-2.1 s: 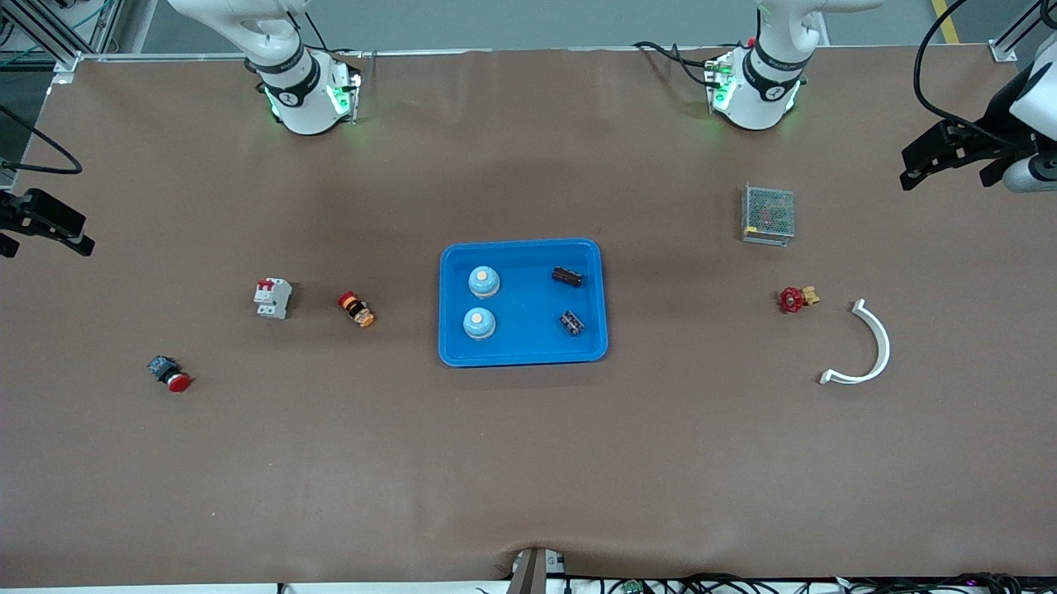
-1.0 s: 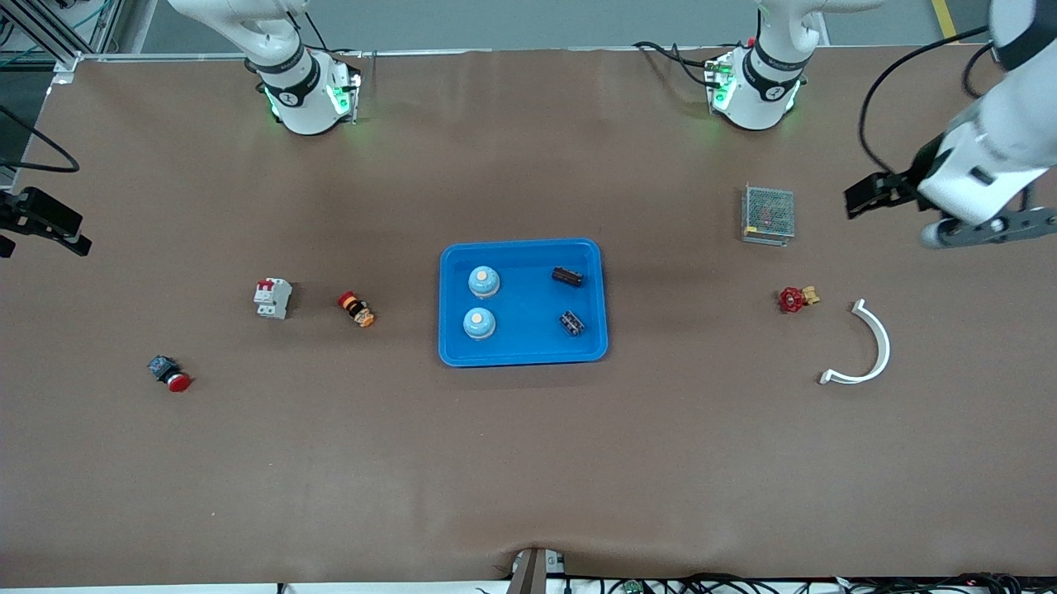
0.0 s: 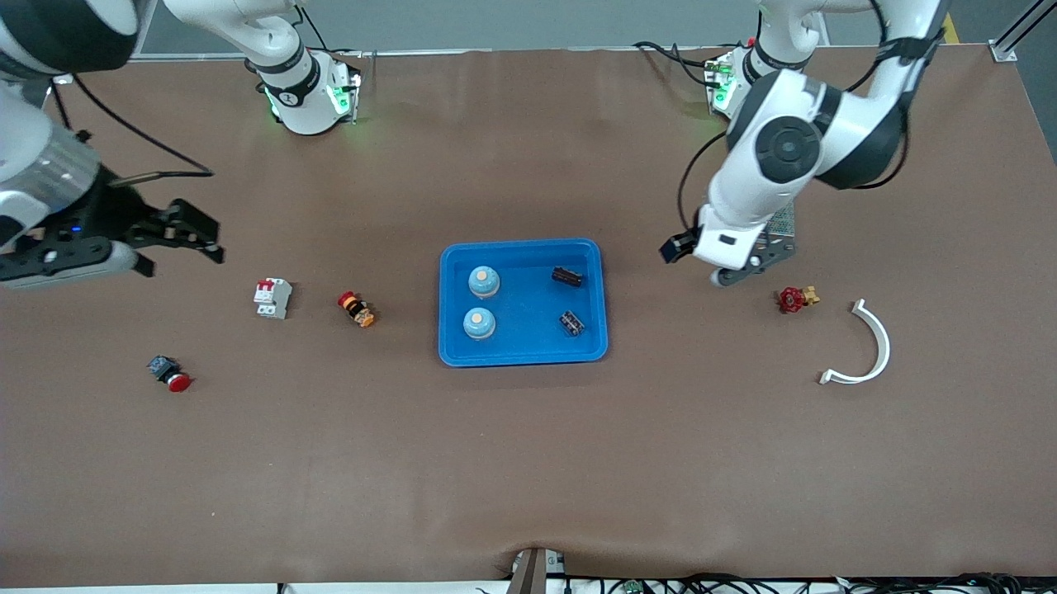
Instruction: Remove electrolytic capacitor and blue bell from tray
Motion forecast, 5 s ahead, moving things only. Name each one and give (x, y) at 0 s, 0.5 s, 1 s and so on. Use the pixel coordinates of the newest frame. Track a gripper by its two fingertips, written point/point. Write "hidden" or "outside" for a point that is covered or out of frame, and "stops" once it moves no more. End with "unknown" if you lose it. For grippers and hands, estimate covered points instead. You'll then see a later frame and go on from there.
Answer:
dark brown cylindrical capacitor: (568, 277) (568, 277) (568, 277) (568, 277) (568, 277) hidden hidden hidden hidden (770, 280) (763, 276)
robot's left gripper: (676, 257)/(720, 236) (602, 271)/(634, 246) (571, 286)/(591, 258) (559, 295)/(570, 268) (565, 293)/(572, 271) (566, 297)/(570, 284) (609, 321)/(615, 307) (692, 325)/(701, 312) (764, 312)/(774, 300) (769, 296)/(780, 285) (759, 285)/(769, 275)
robot's right gripper: (152, 271)/(216, 258) (276, 274)/(336, 262) (358, 279)/(413, 276) (387, 292)/(438, 291) (416, 308)/(464, 306) (428, 317)/(474, 315) (440, 318)/(485, 315) (445, 321)/(489, 318) (453, 322)/(496, 318) stops

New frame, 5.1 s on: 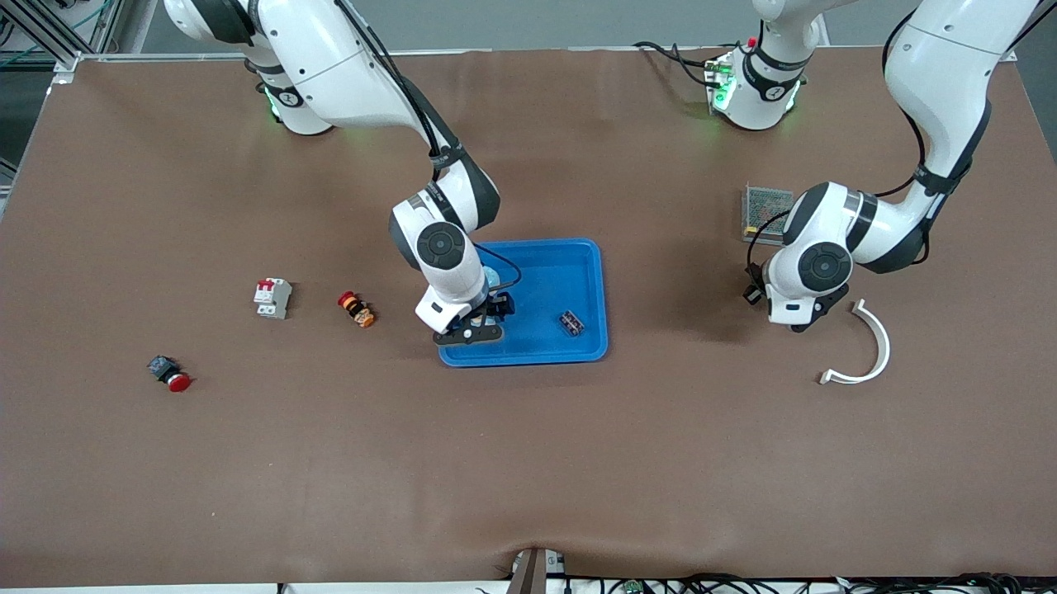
light blue bell: (479, 323) (479, 323) (479, 323) (463, 320) (322, 335) (203, 344) (158, 342) (167, 338) (189, 335) (201, 336) (210, 336)
robot's left gripper: (757, 284)/(767, 275) (751, 291)/(771, 273) (756, 313)/(787, 282) (725, 323)/(754, 288) (655, 321)/(678, 282) (588, 320)/(608, 283) (564, 328)/(580, 302) (563, 331)/(576, 311) (564, 331)/(572, 318) (585, 333)/(594, 320) (679, 338)/(690, 325)
robot's right gripper: (459, 322)/(501, 317) (463, 322)/(498, 318) (467, 323)/(496, 320) (446, 312)/(478, 308) (308, 335)/(342, 319) (174, 352)/(204, 327) (133, 354)/(159, 327) (153, 350)/(176, 325) (175, 345)/(197, 322) (186, 345)/(208, 322) (195, 344)/(217, 322)

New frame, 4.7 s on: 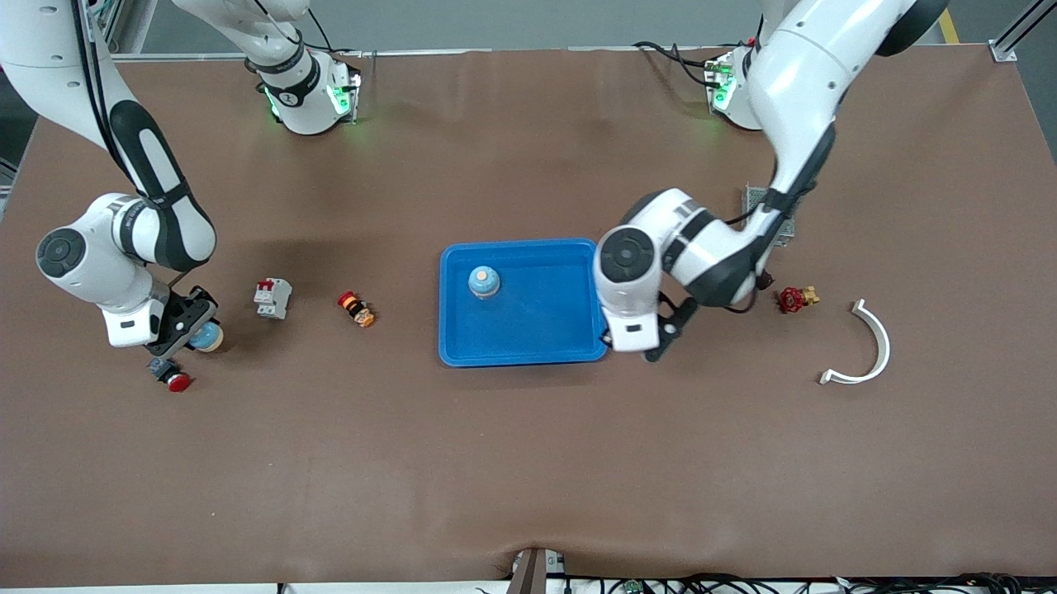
robot's left gripper: (624, 333)/(634, 320) (719, 336)/(731, 324) (783, 331)/(796, 321) (808, 334)/(821, 325) (800, 339)/(814, 329) (797, 358)/(834, 333) (810, 386)/(855, 365) (834, 388)/(888, 371) (864, 359)/(924, 341) (877, 317)/(943, 300) (902, 250)/(973, 236)
robot's right gripper: (190, 346)/(212, 323) (198, 344)/(220, 322) (207, 345)/(228, 323) (206, 346)/(229, 323) (197, 352)/(229, 320) (175, 352)/(210, 317) (202, 320)/(247, 293) (265, 280)/(318, 265) (344, 259)/(398, 257) (400, 253)/(452, 256) (442, 264)/(489, 268)

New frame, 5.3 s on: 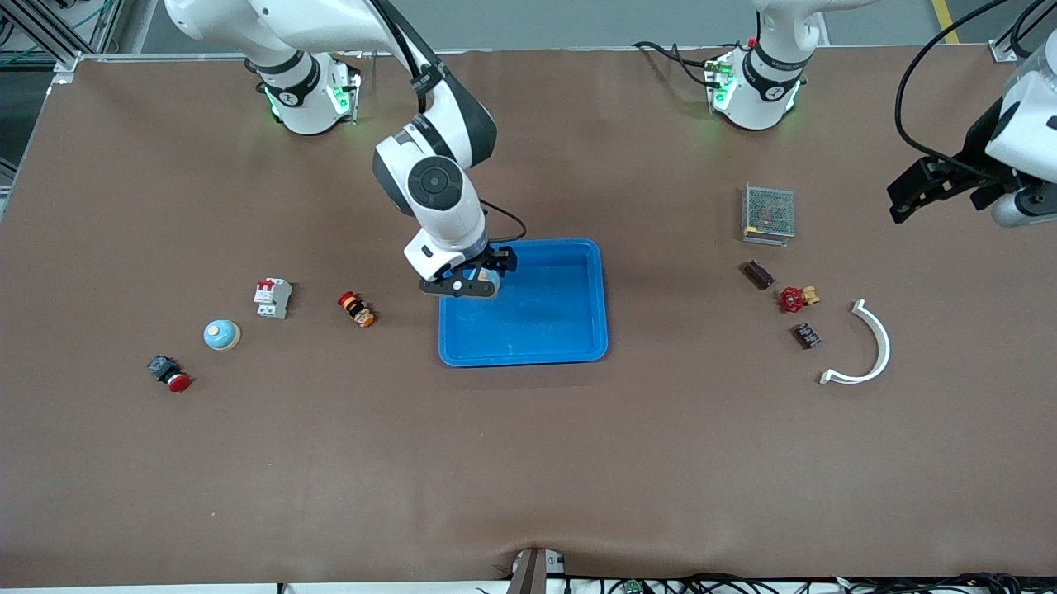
light blue bell: (484, 282) (484, 282) (484, 282) (484, 282) (484, 282) (484, 282) (484, 282) (484, 282) (468, 281) (420, 291) (356, 310)
robot's left gripper: (898, 219)/(971, 206) (926, 193)/(1002, 182) (910, 178)/(983, 172) (892, 181)/(964, 176) (898, 185)/(970, 180) (901, 192)/(973, 186) stops
robot's right gripper: (456, 269)/(501, 272) (463, 275)/(507, 277) (461, 284)/(503, 285) (467, 278)/(508, 278) (464, 282)/(505, 282) (464, 284)/(505, 283) (471, 286)/(500, 286) (471, 286)/(500, 286) (458, 279)/(489, 280) (404, 287)/(437, 284) (339, 311)/(373, 301)

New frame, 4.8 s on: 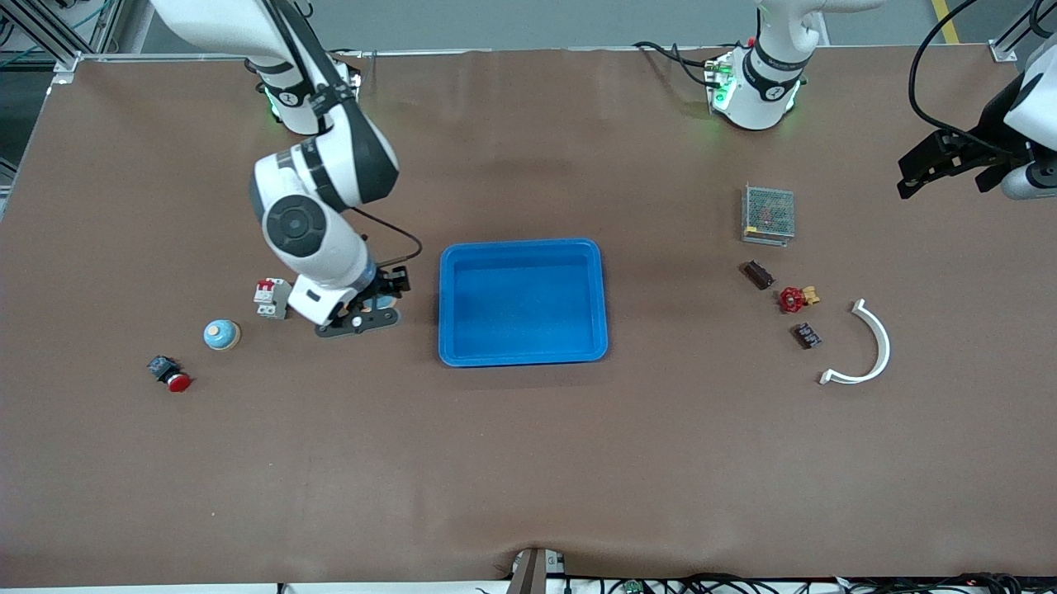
light blue bell: (378, 302) (321, 322) (296, 332) (296, 335) (299, 339) stops
robot's right gripper: (364, 300)/(398, 293) (305, 323)/(338, 311) (281, 339)/(313, 324) (277, 346)/(307, 329) (284, 349)/(312, 332) (290, 353)/(318, 337) (294, 354)/(322, 337) (289, 356)/(324, 335) (280, 356)/(319, 333) (279, 326)/(324, 307) (239, 272)/(293, 256)

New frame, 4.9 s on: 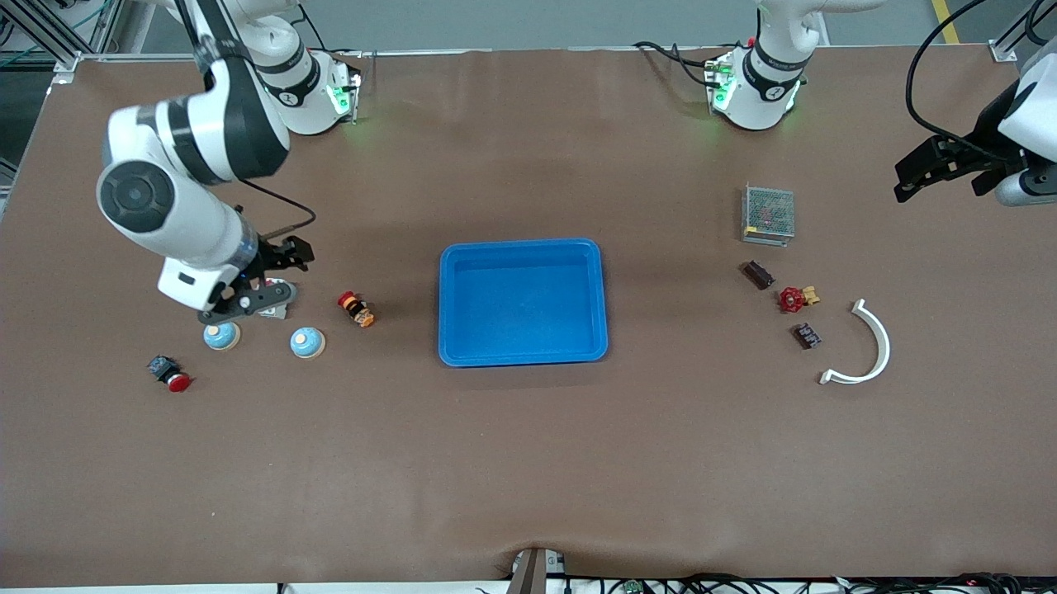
robot's right gripper: (250, 283)/(302, 266) (181, 236)/(244, 222) (108, 229)/(178, 221) (8, 217)/(83, 220) outside/(62, 221) outside/(60, 214) outside/(57, 200) outside/(36, 181) outside/(52, 172) (18, 170)/(74, 166) (38, 172)/(100, 168)

